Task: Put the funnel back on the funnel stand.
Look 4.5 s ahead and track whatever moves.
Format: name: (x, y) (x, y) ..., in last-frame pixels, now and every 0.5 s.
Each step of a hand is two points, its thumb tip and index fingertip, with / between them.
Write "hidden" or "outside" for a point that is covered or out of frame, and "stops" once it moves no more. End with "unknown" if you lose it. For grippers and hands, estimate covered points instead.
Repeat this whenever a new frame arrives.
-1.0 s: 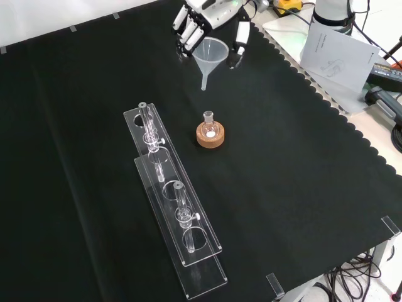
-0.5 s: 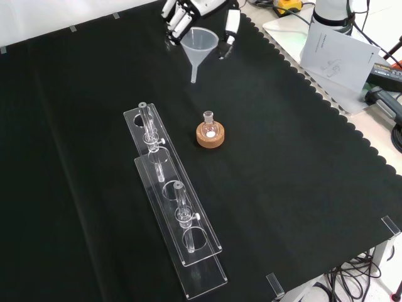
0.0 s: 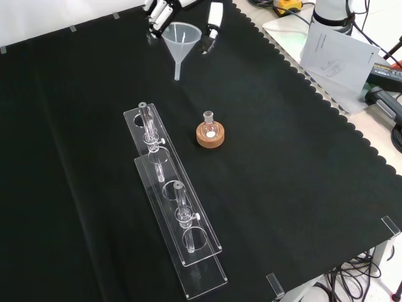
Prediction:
translucent plastic funnel: (181, 43) (168, 50) (155, 66) (146, 72) (141, 82) (139, 89) (139, 97) (140, 109) stops
white five-fingered robot hand: (205, 52)/(155, 42) (193, 59)/(141, 49) (180, 74)/(128, 67) (170, 80)/(119, 74) (165, 89)/(114, 85) (162, 97)/(113, 93) (163, 105)/(114, 102) (173, 104)/(112, 103) (183, 87)/(119, 82) (196, 57)/(134, 46)

